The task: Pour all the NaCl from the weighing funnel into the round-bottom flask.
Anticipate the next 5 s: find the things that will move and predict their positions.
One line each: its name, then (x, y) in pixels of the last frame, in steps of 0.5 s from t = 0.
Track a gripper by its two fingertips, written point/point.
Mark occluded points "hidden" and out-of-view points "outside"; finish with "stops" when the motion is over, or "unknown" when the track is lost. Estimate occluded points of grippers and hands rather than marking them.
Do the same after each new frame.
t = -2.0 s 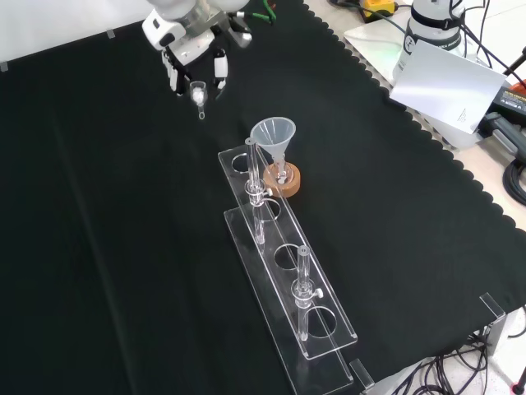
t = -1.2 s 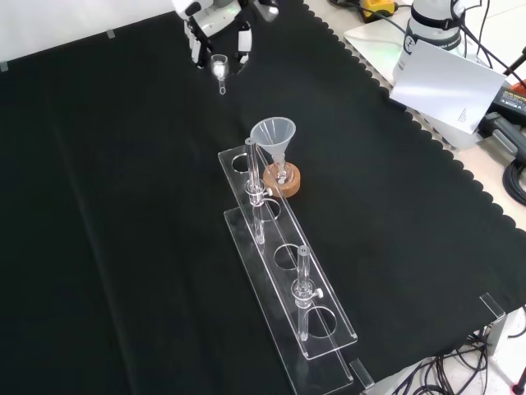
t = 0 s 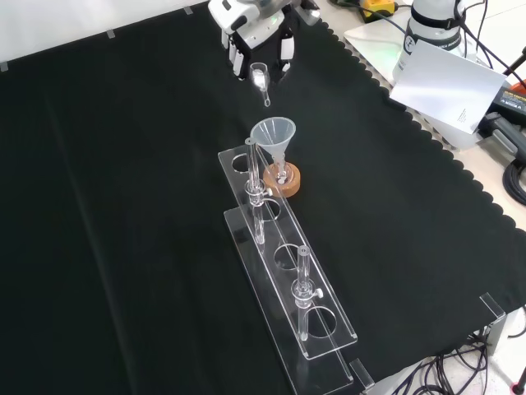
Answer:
glass weighing funnel: (261, 80) (264, 88) (264, 89) (265, 90) (266, 91) (267, 92) stops
robot gripper: (250, 83)/(272, 77) (253, 91)/(275, 85) (254, 92)/(275, 85) stops

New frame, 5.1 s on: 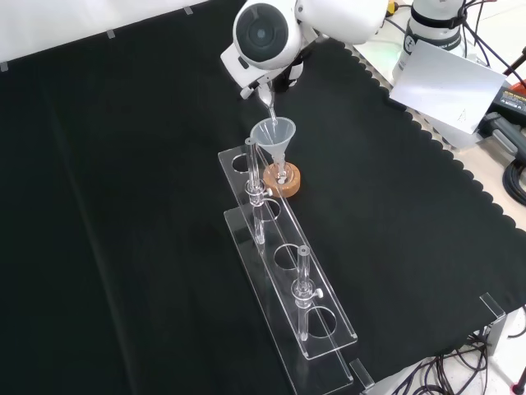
glass weighing funnel: (267, 96) (267, 97) (267, 98) (267, 99) (268, 101) (268, 103) (268, 105) (268, 108) (266, 111) hidden hidden

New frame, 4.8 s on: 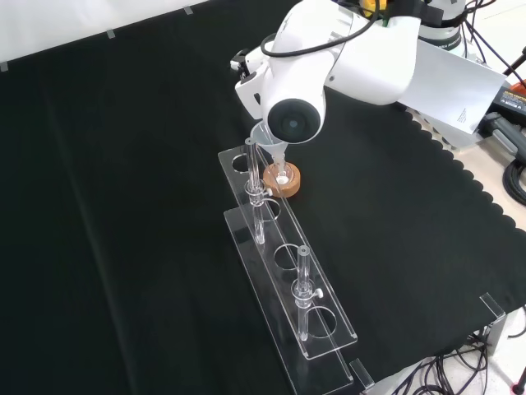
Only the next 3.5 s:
glass weighing funnel: hidden hidden hidden hidden (265, 97) (258, 86) (249, 72) (241, 53)
robot gripper: (256, 101)/(279, 95) (256, 101)/(279, 95) (256, 99)/(278, 93) (256, 97)/(278, 91) (253, 93)/(276, 86) (247, 85)/(270, 78) (238, 73)/(261, 67) (229, 54)/(253, 49)

